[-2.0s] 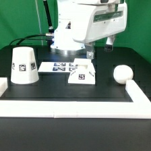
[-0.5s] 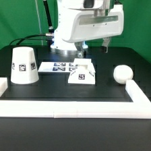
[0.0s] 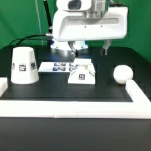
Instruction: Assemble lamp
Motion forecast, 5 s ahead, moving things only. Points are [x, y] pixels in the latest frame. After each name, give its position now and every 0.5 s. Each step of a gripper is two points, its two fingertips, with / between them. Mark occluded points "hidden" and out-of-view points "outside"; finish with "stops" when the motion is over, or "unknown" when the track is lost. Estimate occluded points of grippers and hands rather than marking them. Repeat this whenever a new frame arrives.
white lamp base: [82, 73] [82, 73] [82, 73] [82, 73] [82, 73] [83, 73] [83, 73] [89, 77] [94, 82] [98, 87] [109, 92]
gripper: [78, 56]/[101, 54] [74, 58]/[98, 58] [73, 59]/[96, 59] [73, 60]/[95, 60] [71, 62]/[93, 62] [74, 65]/[92, 65] [75, 65]/[91, 65] [79, 68]/[96, 68] [86, 75]/[105, 74] [89, 79]/[109, 78] [97, 82]/[117, 80]

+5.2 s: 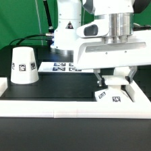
white lamp base: [114, 93] [117, 94] [119, 95] stops
gripper: [103, 85]/[124, 83] [109, 87]/[131, 85] [107, 88]/[135, 86] [103, 79]/[130, 77] [102, 70]/[127, 69] [106, 71]/[131, 69] [116, 71]/[139, 69] [117, 71]/[140, 69] [113, 71]/[136, 70] [114, 70]/[136, 69] [111, 72]/[133, 71]

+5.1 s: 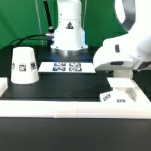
white lamp bulb: [123, 75] [122, 75] [122, 75] [121, 75] [119, 63] [121, 58] [121, 56] [125, 50] [121, 51] [117, 51] [117, 51]
gripper: [111, 72]/[133, 71] [110, 74]/[131, 74] [111, 76]/[129, 76] [111, 76]/[129, 76] [109, 66]/[127, 64] [110, 60]/[129, 58] [109, 60]/[129, 57] [114, 52]/[135, 49] [112, 54]/[132, 52] [106, 52]/[125, 50] [107, 54]/[125, 52]

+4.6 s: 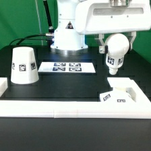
white lamp base: [119, 95] [119, 95] [119, 95] [119, 95] [119, 95] [119, 95] [118, 95] [117, 95] [117, 95] [116, 95] [115, 96]
white lamp bulb: [117, 51] [117, 51] [120, 46] [118, 45] [122, 52] [123, 53] [123, 54] [124, 54] [124, 55] [122, 56] [121, 59]
gripper: [106, 52]/[125, 50] [107, 52]/[126, 51] [110, 47]/[129, 45] [108, 42]/[126, 43] [112, 50]/[130, 50] [113, 51]/[131, 51] [114, 53]/[133, 54] [116, 53]/[134, 53] [116, 54]/[134, 54] [112, 53]/[131, 55] [111, 55]/[130, 57]

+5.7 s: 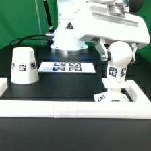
white lamp base: [114, 96] [114, 96] [114, 96] [113, 96] [113, 96] [114, 96] [114, 96] [115, 96] [119, 95] stops
white lamp bulb: [118, 62] [118, 62] [117, 62] [115, 62] [119, 62] [118, 62] [118, 62] [118, 62] [122, 62] [122, 62] [123, 63]
gripper: [109, 60]/[128, 62] [104, 60]/[127, 62] [104, 52]/[127, 55] [102, 54]/[126, 56] [111, 59]/[135, 56] [108, 60]/[132, 57] [109, 61]/[129, 58] [109, 61]/[130, 58] [111, 59]/[136, 58] [110, 59]/[134, 60] [112, 58]/[133, 61]

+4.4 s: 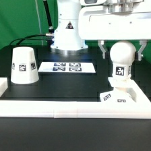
gripper: [110, 59]/[135, 59] [112, 59]/[133, 61] [112, 58]/[135, 61] [112, 59]/[142, 60] [110, 61]/[140, 59] [111, 63]/[136, 58] [112, 63]/[132, 58] [113, 63]/[131, 59] [109, 62]/[133, 60] [108, 61]/[134, 61] [113, 60]/[134, 62]

